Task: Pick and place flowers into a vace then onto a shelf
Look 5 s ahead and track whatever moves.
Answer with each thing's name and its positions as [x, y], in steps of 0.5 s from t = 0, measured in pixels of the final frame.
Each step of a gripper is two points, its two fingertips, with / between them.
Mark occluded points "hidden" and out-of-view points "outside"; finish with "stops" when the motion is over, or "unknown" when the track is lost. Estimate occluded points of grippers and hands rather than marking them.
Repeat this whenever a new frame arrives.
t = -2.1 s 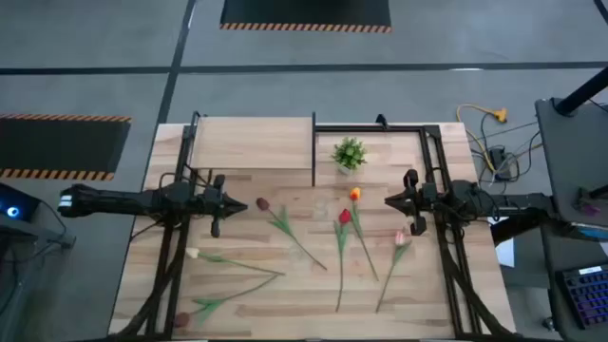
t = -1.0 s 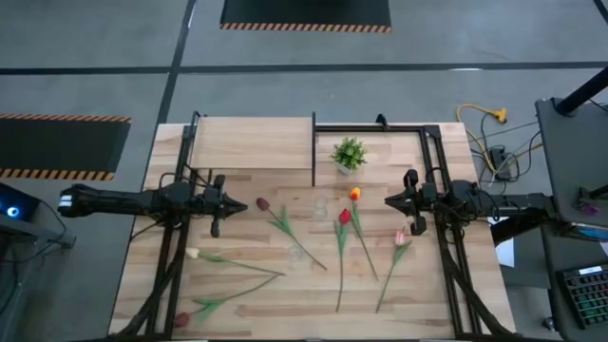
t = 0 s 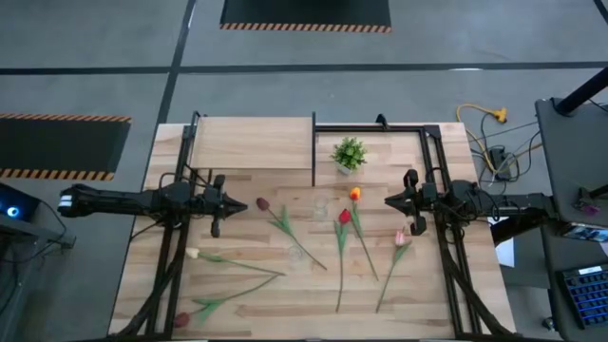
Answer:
robot's right gripper: [385, 201]/[385, 200] [385, 201]/[385, 200] [385, 201]/[385, 200] [385, 201]/[385, 200] [385, 200]/[385, 199] [397, 201]/[395, 194] [379, 206]/[375, 195] [368, 219]/[370, 211] [377, 242]/[384, 235] [390, 266]/[398, 260] [393, 260]/[402, 256]

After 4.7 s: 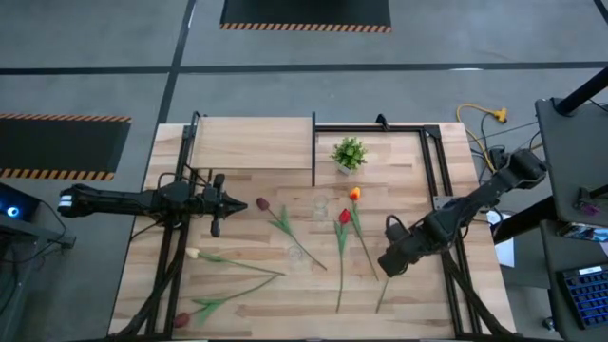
pink tulip: [394, 264] [394, 264] [394, 266] [402, 269] [393, 244] [382, 228] [369, 223] [359, 220] [352, 214] [347, 198] [342, 182]
robot's right gripper: [393, 266]/[401, 261] [394, 259]/[402, 255] [395, 258]/[401, 254] [397, 256]/[398, 255] [385, 235]/[385, 235] [372, 219]/[372, 219] [359, 221]/[359, 221] [350, 215]/[350, 215] [345, 207]/[345, 207] [340, 194]/[340, 194] [336, 177]/[336, 177]

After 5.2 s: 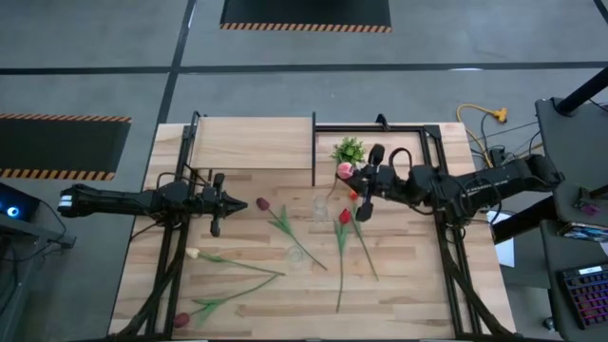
pink tulip: [340, 178] [331, 178] [324, 183] [318, 188] [313, 193] [317, 196] [323, 202] [321, 206] [318, 206] stops
robot's right gripper: [336, 173]/[336, 173] [325, 175]/[325, 175] [315, 185]/[315, 185] [309, 191]/[309, 191] [309, 191]/[309, 190] [312, 196]/[315, 187] [327, 195]/[332, 184] [331, 206]/[336, 189] [347, 218]/[354, 205] [351, 234]/[359, 220] [352, 236]/[359, 224]

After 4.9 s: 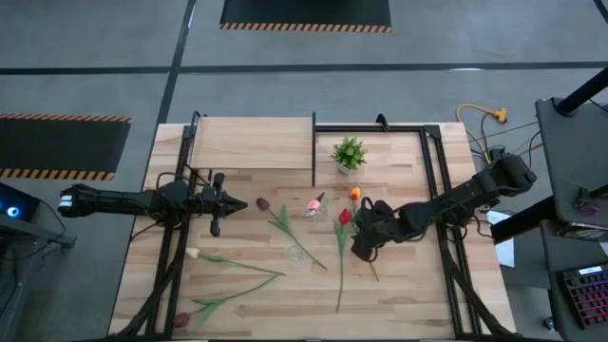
orange-yellow tulip: [360, 228] [360, 228] [360, 228] [362, 226] [366, 223] [367, 220] [359, 218] [352, 216] [347, 217] [343, 218] [342, 215]
robot's right gripper: [352, 236]/[359, 224] [352, 235]/[359, 223] [353, 232]/[361, 220] [354, 231]/[360, 222] [361, 225]/[362, 223] [371, 221]/[371, 221] [369, 214]/[370, 214] [355, 215]/[355, 215] [351, 220]/[351, 220] [346, 221]/[346, 221] [344, 218]/[344, 218]

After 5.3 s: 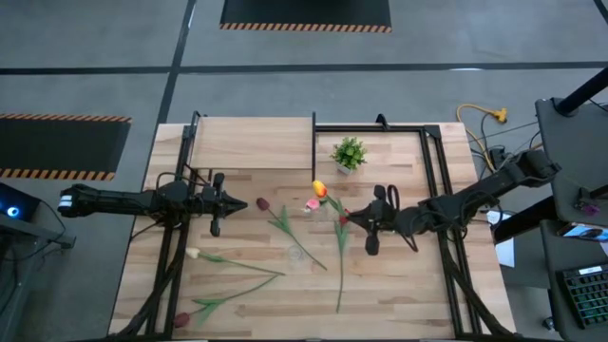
orange-yellow tulip: [342, 213] [343, 207] [343, 199] [342, 184] [336, 171] [328, 168] [322, 173] [316, 180] [316, 185] stops
robot's right gripper: [346, 216]/[346, 216] [347, 209]/[347, 209] [345, 205]/[345, 205] [339, 195]/[339, 195] [334, 180]/[334, 179] [320, 179]/[320, 179] [315, 183]/[315, 182] [314, 188]/[314, 188] [317, 193]/[317, 192] [315, 195]/[315, 195] [315, 196]/[318, 187]

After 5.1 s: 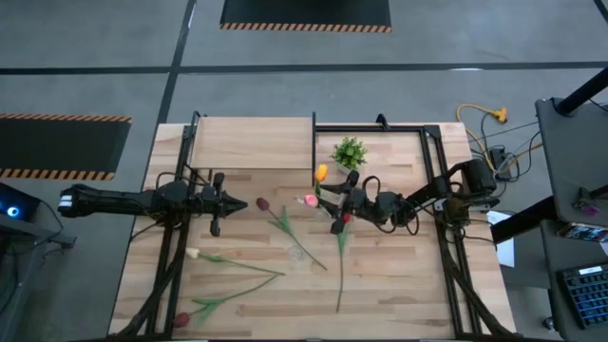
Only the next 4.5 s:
robot's right gripper: [315, 197]/[319, 186] [323, 204]/[328, 189] [334, 209]/[338, 196] [338, 230]/[341, 218] [338, 233]/[342, 223] [337, 231]/[344, 220] [336, 236]/[344, 226] [336, 240]/[344, 231] [336, 240]/[345, 231] [341, 239]/[350, 230]

